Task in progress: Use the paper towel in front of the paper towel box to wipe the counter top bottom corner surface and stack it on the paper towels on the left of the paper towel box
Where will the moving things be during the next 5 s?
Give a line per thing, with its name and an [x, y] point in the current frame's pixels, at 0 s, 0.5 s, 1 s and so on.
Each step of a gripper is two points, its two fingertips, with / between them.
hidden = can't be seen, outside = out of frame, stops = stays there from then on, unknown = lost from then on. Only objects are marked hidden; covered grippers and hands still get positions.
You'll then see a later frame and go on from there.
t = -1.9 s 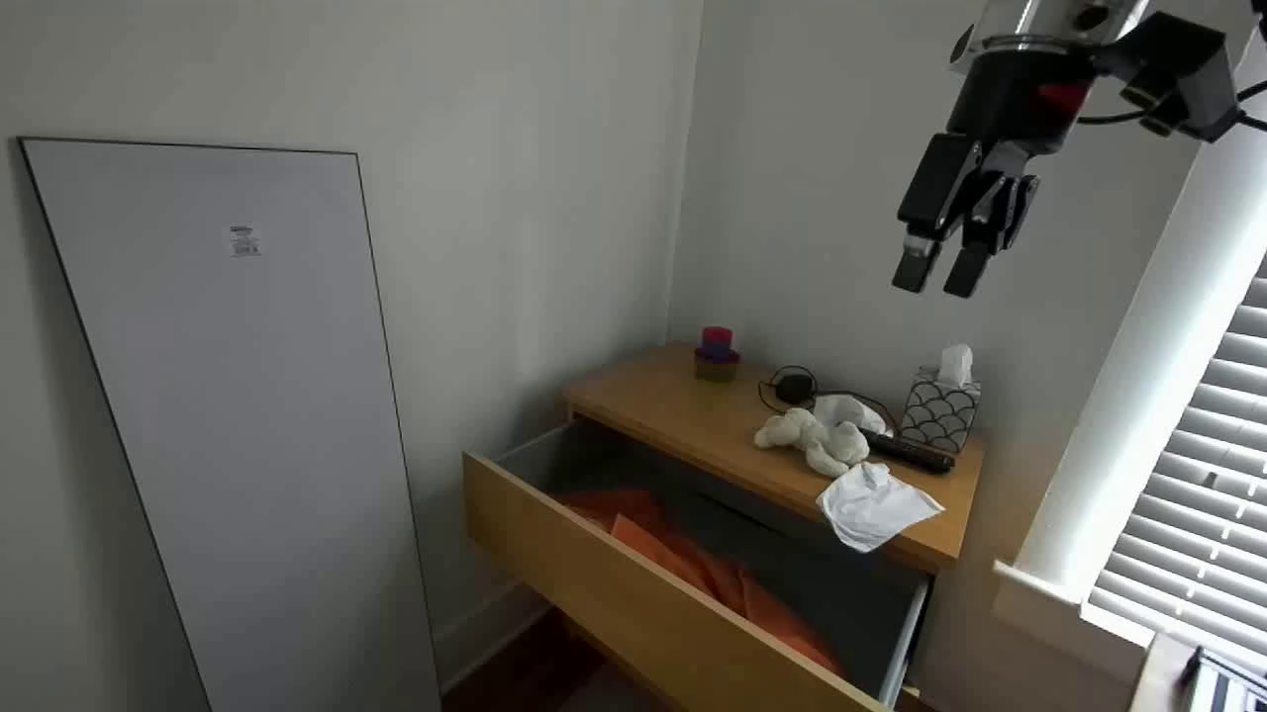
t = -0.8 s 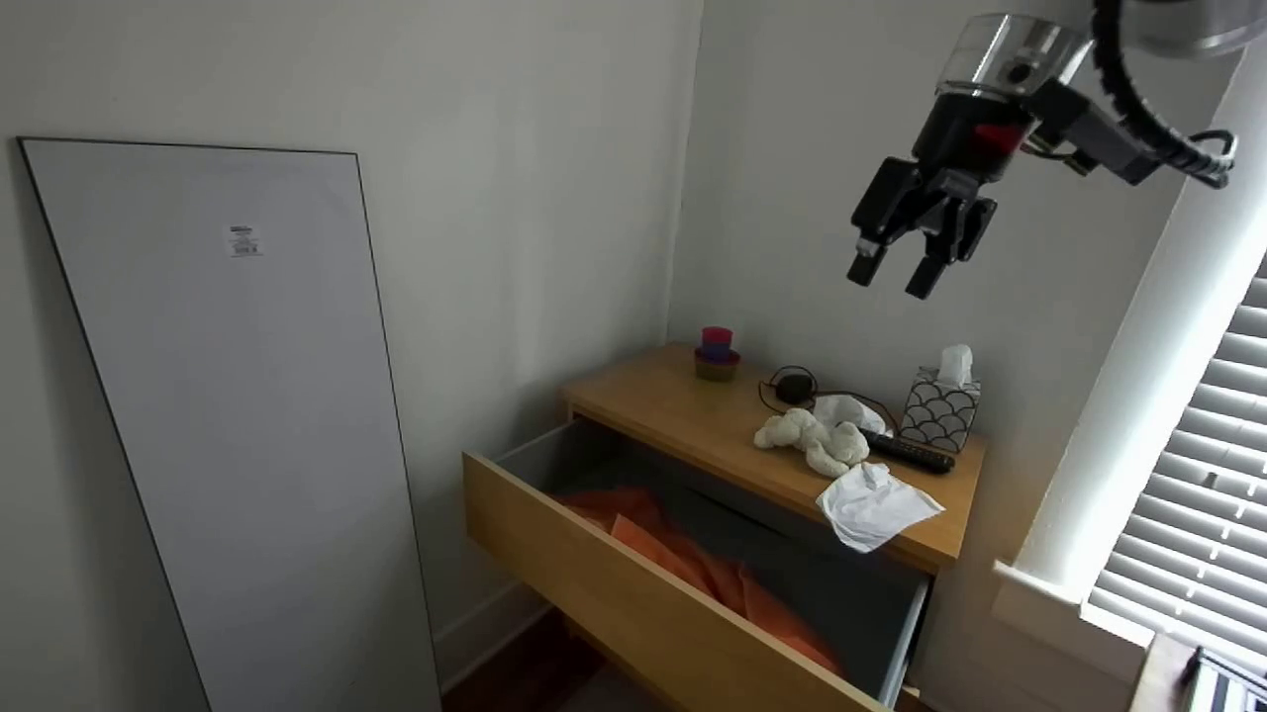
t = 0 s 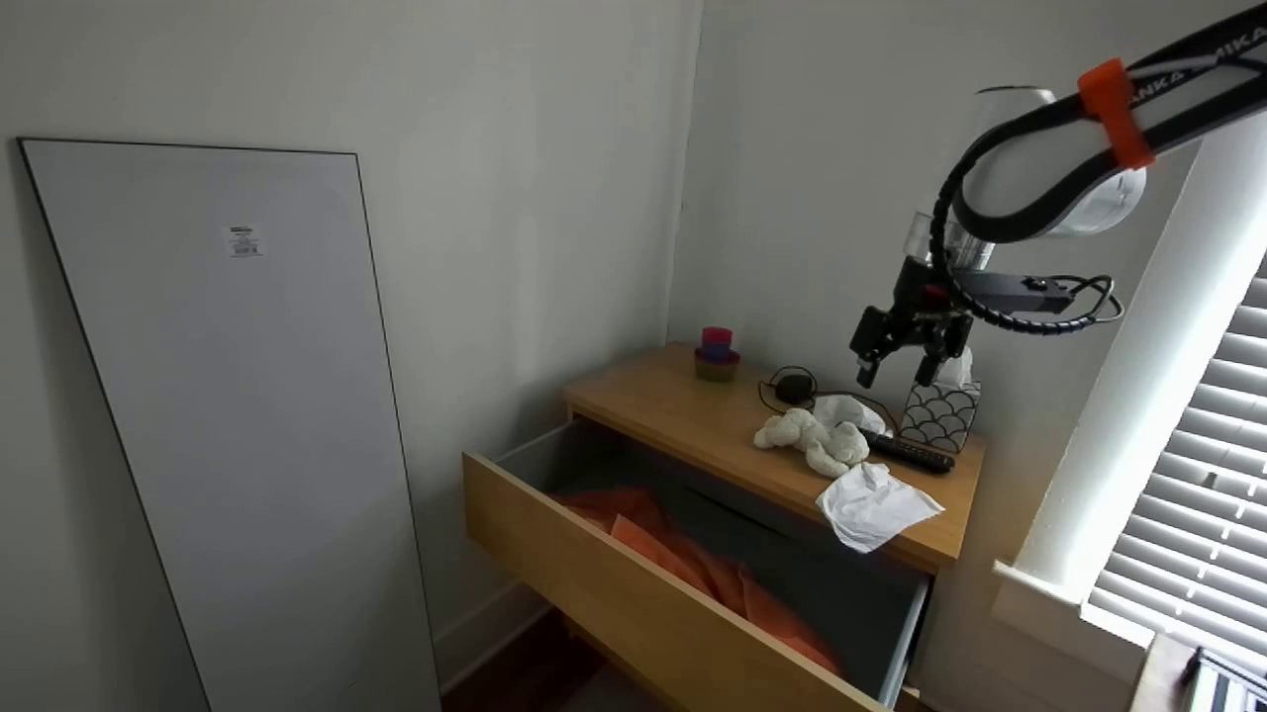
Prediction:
gripper: [917, 380]/[864, 382] [920, 413]/[871, 421] [919, 410]/[871, 418] [928, 437]/[881, 446] [917, 460]/[872, 470] [903, 477]/[865, 487] [891, 479]/[854, 489] [883, 486]/[850, 495] [873, 493]/[855, 498] [867, 493]/[866, 493] [882, 474]/[881, 475]

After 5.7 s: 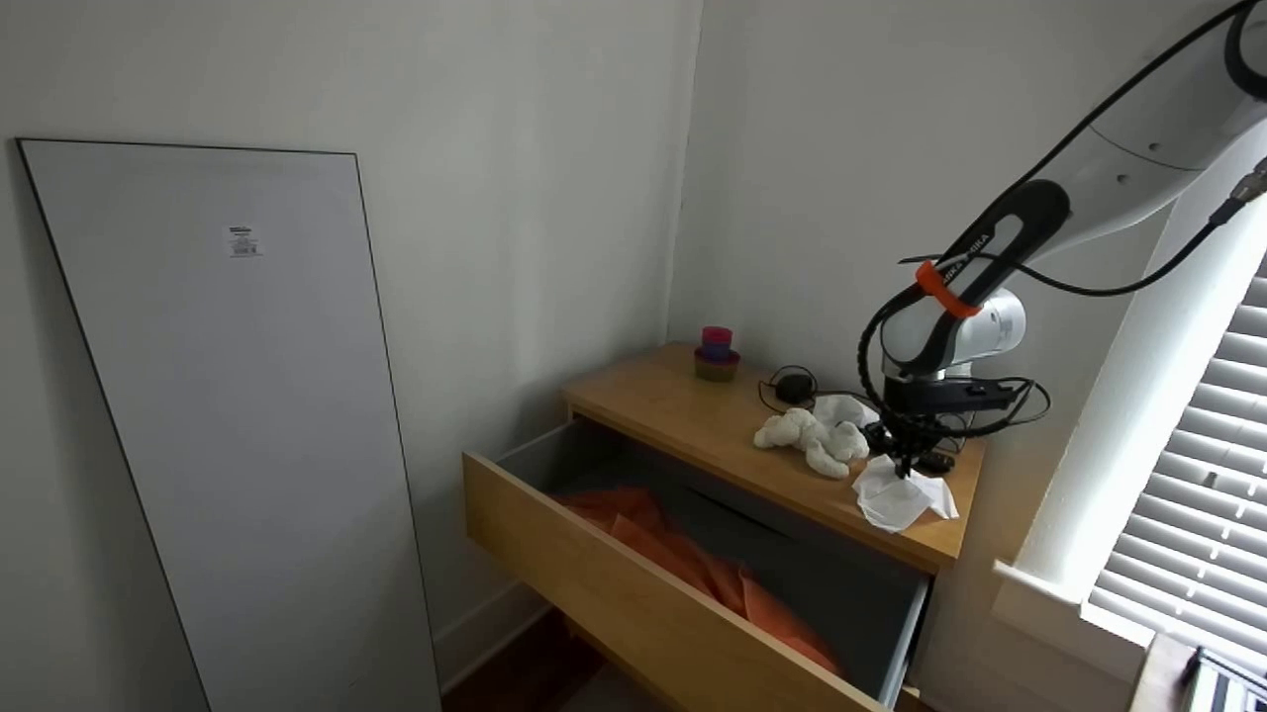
white paper towel: [903, 492] [904, 490] [906, 487] [902, 483] [897, 485] [897, 499] [893, 509] [887, 497] [901, 484] [921, 491] [932, 506]
gripper: [901, 475]/[900, 475] [894, 479]/[892, 479] [898, 491]/[897, 491] [892, 479]/[891, 479] [887, 481]/[886, 481] [893, 495]/[892, 496] [888, 506]/[888, 506] [872, 493]/[871, 493] [885, 479]/[884, 480] [913, 485]/[912, 485] [927, 504]/[926, 504]

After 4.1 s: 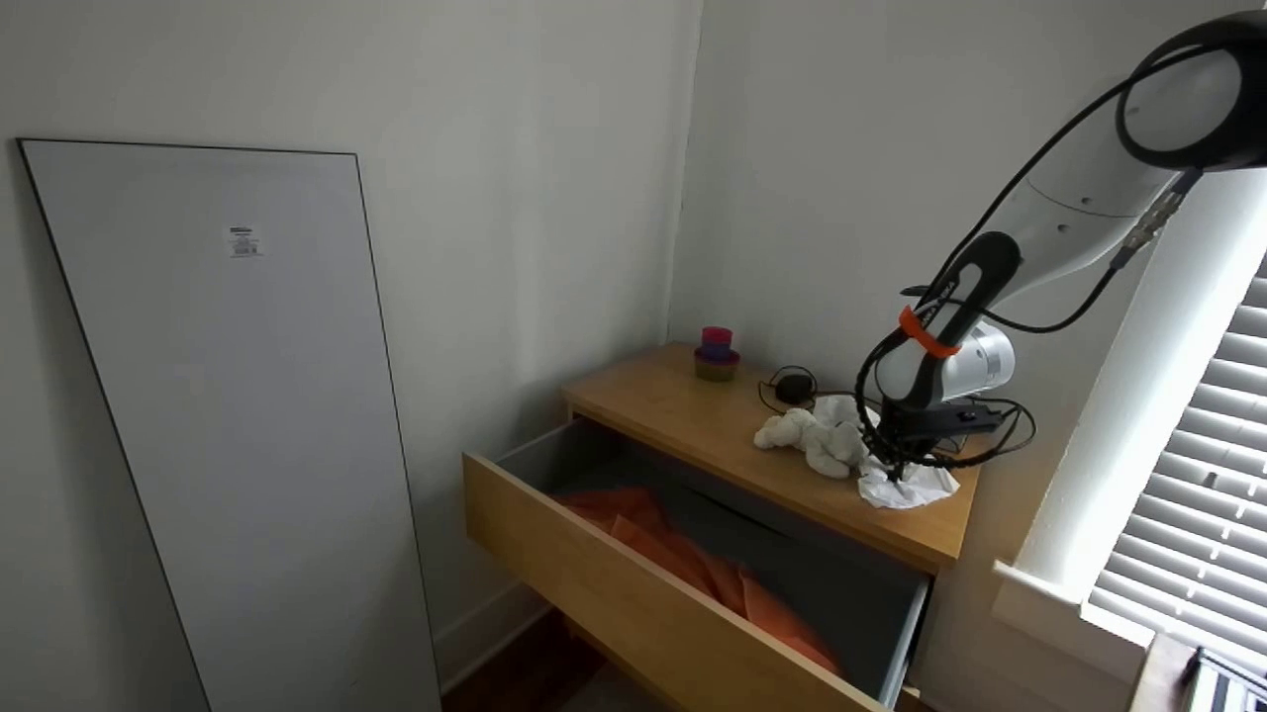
white paper towel: [907, 481] [926, 495] [930, 509] [912, 509] [904, 501] [911, 494] [917, 491] [914, 511] [900, 463] [882, 416] [864, 395]
gripper: [893, 477]/[891, 478] [919, 489]/[918, 490] [924, 506]/[922, 507] [906, 505]/[905, 506] [878, 489]/[877, 489] [886, 474]/[885, 474] [908, 488]/[906, 488] [906, 507]/[904, 507] [907, 456]/[906, 456] [899, 384]/[898, 384] [882, 373]/[881, 372]

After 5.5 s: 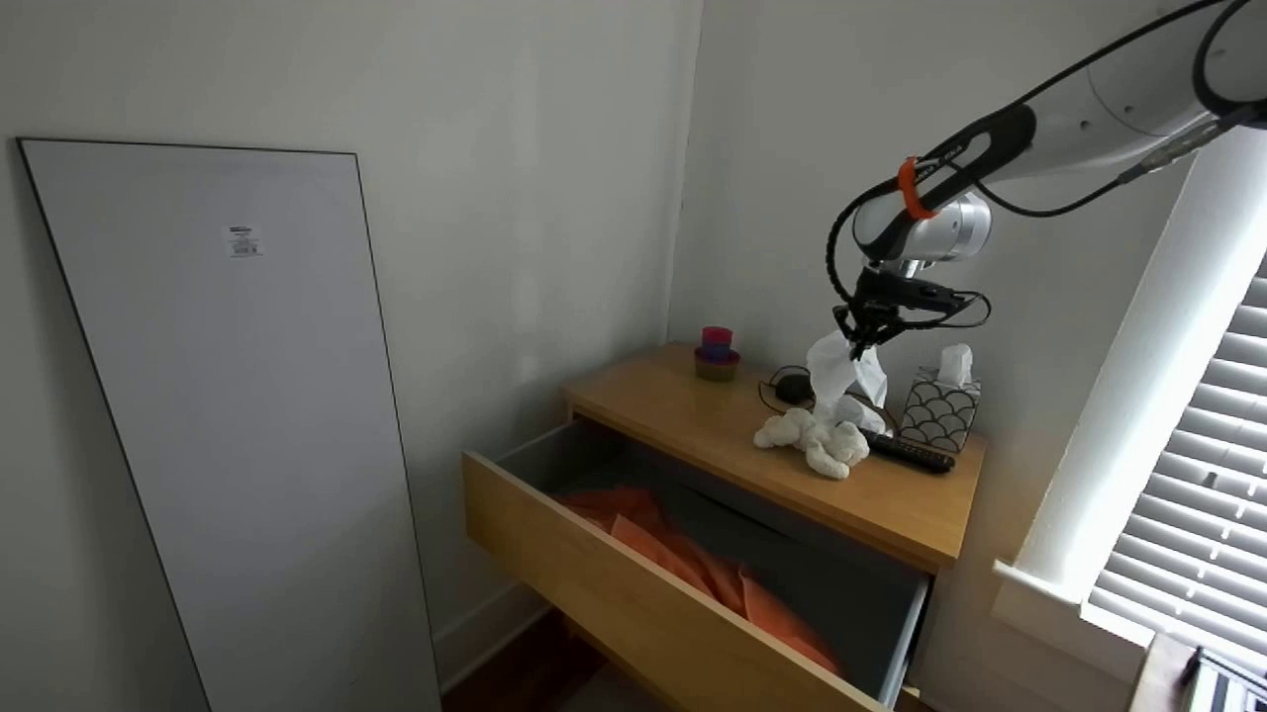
white paper towel: [845, 372] [855, 383] [867, 391] [864, 399] [839, 382] [852, 385] [855, 388] [849, 386] [842, 396] stops
gripper: [855, 359]/[854, 359] [863, 368]/[862, 368] [874, 377]/[873, 377] [883, 386]/[871, 385] [892, 365]/[853, 363] [909, 360]/[862, 361] [915, 360]/[868, 364] [913, 353]/[867, 357] [922, 355]/[874, 361] [920, 338]/[874, 344] [922, 325]/[886, 332]

